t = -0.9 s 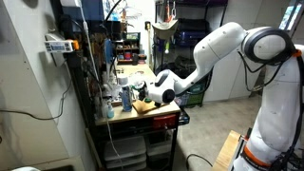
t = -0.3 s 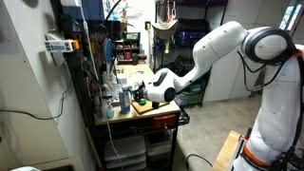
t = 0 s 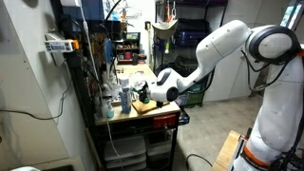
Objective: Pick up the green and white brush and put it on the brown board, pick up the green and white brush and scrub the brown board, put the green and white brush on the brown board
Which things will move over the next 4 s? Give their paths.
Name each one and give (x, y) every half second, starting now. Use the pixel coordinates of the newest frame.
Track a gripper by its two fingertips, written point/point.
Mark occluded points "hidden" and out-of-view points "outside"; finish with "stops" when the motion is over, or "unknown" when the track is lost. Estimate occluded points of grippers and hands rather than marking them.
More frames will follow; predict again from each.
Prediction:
green and white brush: (142, 95) (150, 96) (155, 97) (152, 101) (152, 103) stops
gripper: (139, 91)/(138, 93) (146, 90)/(145, 93) (151, 89)/(150, 92) (154, 90)/(153, 92) (157, 90)/(156, 99) (160, 87)/(157, 98) (158, 81)/(150, 88) (158, 81)/(148, 87) (171, 82)/(162, 91)

